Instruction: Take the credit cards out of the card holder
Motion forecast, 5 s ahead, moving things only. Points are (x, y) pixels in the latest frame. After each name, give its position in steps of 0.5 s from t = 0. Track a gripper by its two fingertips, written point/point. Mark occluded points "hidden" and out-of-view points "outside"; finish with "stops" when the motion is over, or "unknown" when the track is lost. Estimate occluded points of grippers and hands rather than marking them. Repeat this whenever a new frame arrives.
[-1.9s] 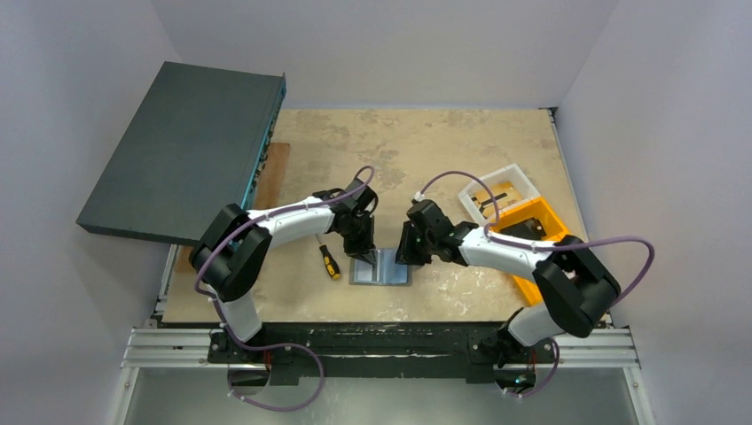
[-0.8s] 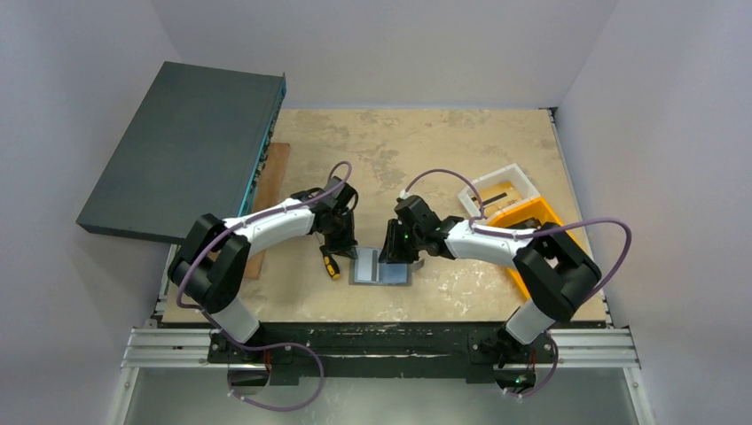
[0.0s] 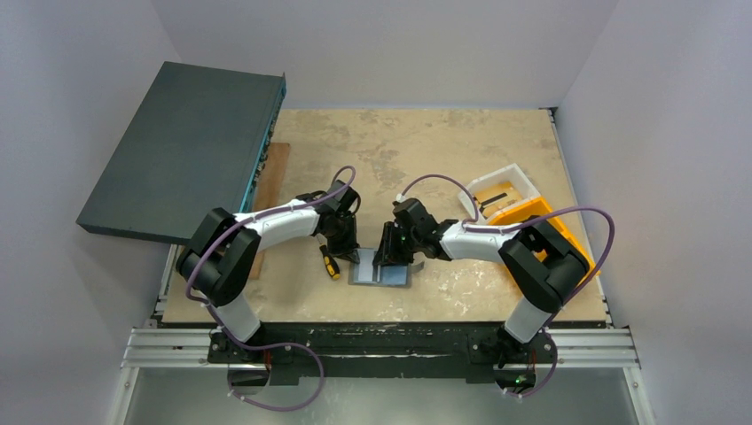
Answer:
silver card with stripe: (369, 267) (373, 267) (375, 267) (376, 267) (377, 267) (380, 267) (382, 267) (381, 266) (381, 265) (383, 265) (388, 265)
robot's right gripper: (374, 262)/(379, 263) (375, 262)/(380, 263) (381, 262)/(386, 265) (384, 264)/(386, 265) (384, 265)/(384, 265) (390, 263)/(390, 263) (395, 264)/(395, 264) (390, 264)/(392, 266) (390, 265)/(392, 266) (390, 265)/(390, 265) (399, 263)/(399, 263)

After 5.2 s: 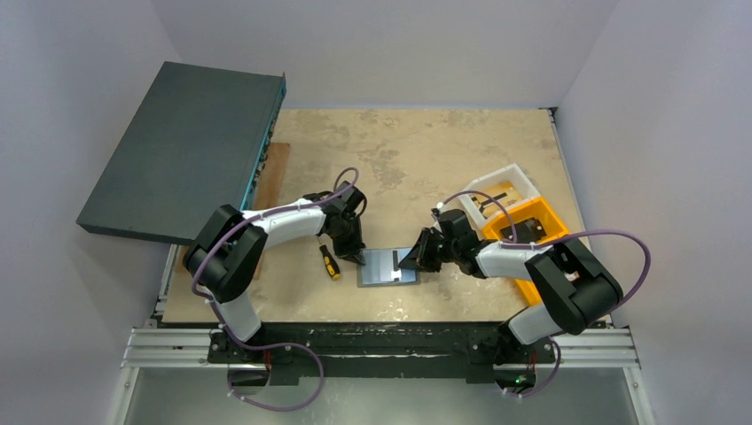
silver card with stripe: (390, 265) (390, 265) (389, 265) (392, 265) (404, 262) (413, 255) (423, 246) (464, 239) (529, 244) hidden hidden
robot's left gripper: (364, 263)/(364, 263) (376, 260)/(376, 260) (376, 268)/(376, 268) (376, 268)/(376, 268) (375, 268)/(375, 268) (378, 259)/(379, 259) (364, 240)/(394, 240) (348, 242)/(379, 248) (344, 246)/(374, 254) (344, 251)/(373, 259) (344, 253)/(373, 261)
robot's right gripper: (401, 264)/(401, 264) (401, 264)/(401, 264) (396, 263)/(400, 265) (396, 265)/(396, 265) (411, 258)/(411, 258) (417, 254)/(417, 254) (423, 245)/(423, 245) (464, 234)/(464, 234) (514, 238)/(514, 238) (559, 239)/(559, 239) (564, 252)/(564, 252)

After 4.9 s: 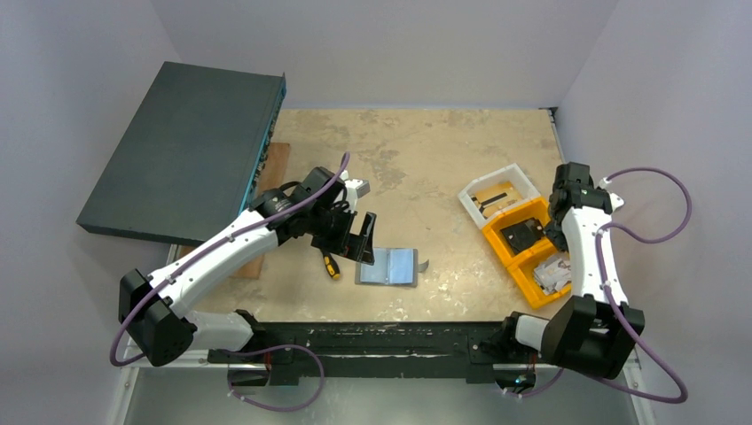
silver card with stripe: hidden (560, 261) (555, 272) (552, 274) (551, 275) hidden hidden hidden hidden hidden hidden
robot's left gripper: (344, 253)/(373, 261) (345, 253)/(373, 262) (346, 254)/(374, 264) (345, 256)/(373, 265) (341, 253)/(371, 262) (334, 257)/(365, 260) (330, 254)/(361, 252) (324, 257)/(354, 253) (330, 259)/(356, 255) (350, 265)/(364, 263) (353, 268)/(364, 267)
robot's right gripper: (563, 251)/(563, 251) (566, 254)/(566, 254) (564, 260)/(564, 260) (559, 258)/(565, 264) (499, 215)/(513, 225) (412, 235)/(426, 240) (375, 263)/(390, 264) (372, 262)/(378, 263) stops

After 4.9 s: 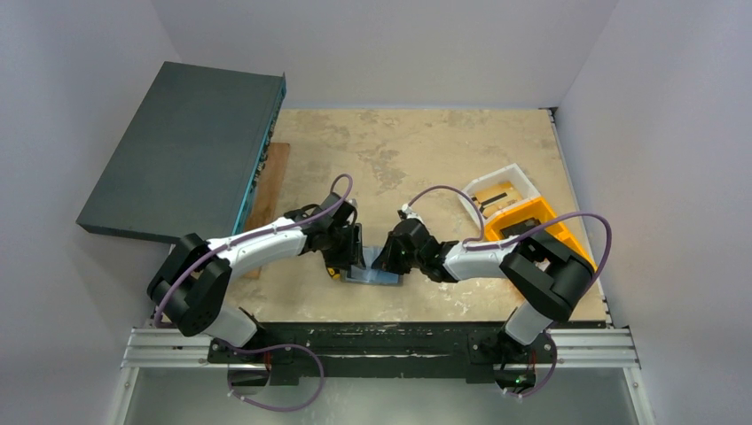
black card: (358, 264) (359, 265) (360, 267) (360, 267) (360, 267) (360, 267) (360, 267) (360, 267) (365, 265) (373, 265) (378, 265)
robot's left gripper: (352, 269)/(364, 268) (360, 268)/(362, 268) (360, 270)/(360, 270) (365, 274)/(367, 274) (384, 273)/(391, 273) (388, 274)/(400, 274) (363, 251)/(376, 249) (353, 260)/(357, 260) (357, 264)/(358, 264) (366, 268)/(368, 267) (367, 267)/(367, 267)
robot's right gripper: (375, 266)/(375, 266) (375, 266)/(375, 266) (376, 265)/(383, 266) (394, 261)/(402, 263) (408, 263)/(416, 265) (412, 266)/(420, 268) (393, 260)/(401, 262) (370, 268)/(374, 269) (376, 262)/(380, 263) stops

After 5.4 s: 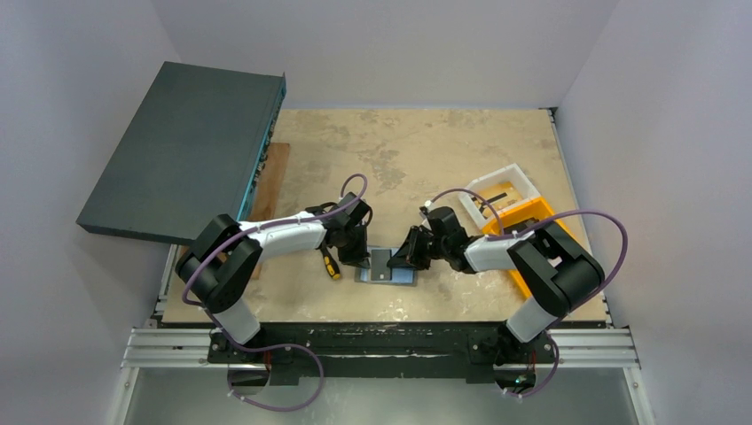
black card: (381, 264) (381, 264) (382, 264) (382, 264) (390, 263) (391, 263) (391, 263) (389, 263) (403, 265) (412, 267) (422, 254)
robot's left gripper: (368, 266)/(368, 266) (368, 266)/(368, 266) (368, 266)/(368, 266) (368, 266)/(368, 266) (369, 267)/(369, 267) (370, 267)/(370, 267) (371, 268)/(371, 268) (371, 267)/(371, 267) (374, 268)/(374, 268) (371, 268)/(371, 268) (363, 250)/(390, 250)
robot's right gripper: (390, 263)/(390, 263) (390, 263)/(393, 264) (392, 265)/(393, 265) (392, 265)/(392, 265) (403, 262)/(403, 262) (397, 260)/(400, 262) (397, 258)/(401, 260) (394, 260)/(394, 261) (407, 261)/(407, 261) (420, 264)/(420, 264) (424, 255)/(424, 255)

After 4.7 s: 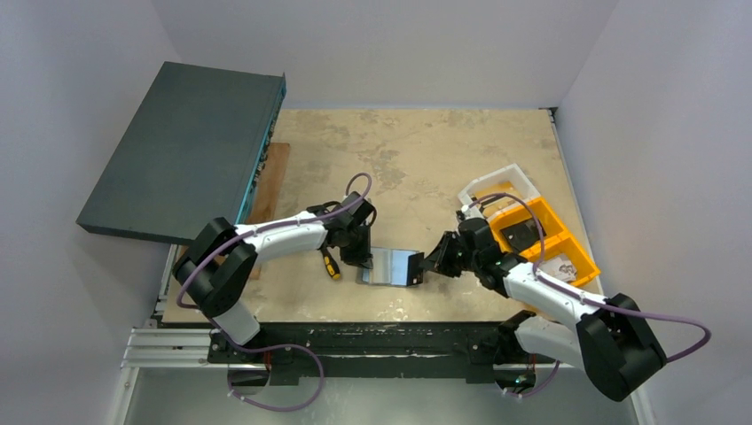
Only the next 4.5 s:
black card: (415, 268) (426, 247) (466, 242) (505, 237) (522, 235) stops
robot's left gripper: (370, 267)/(372, 267) (357, 246)/(385, 249) (343, 255)/(371, 264) (335, 261)/(362, 271) (333, 262)/(360, 270) (333, 261)/(359, 268) (331, 260)/(359, 267) (329, 264)/(358, 266) stops
robot's right gripper: (421, 264)/(421, 264) (432, 243)/(432, 243) (495, 216)/(495, 216) (533, 224)/(533, 224) (530, 226)/(534, 229) (513, 205)/(528, 217) (444, 219)/(458, 226) (387, 259)/(401, 260) (375, 263)/(389, 263) (376, 265)/(385, 265)

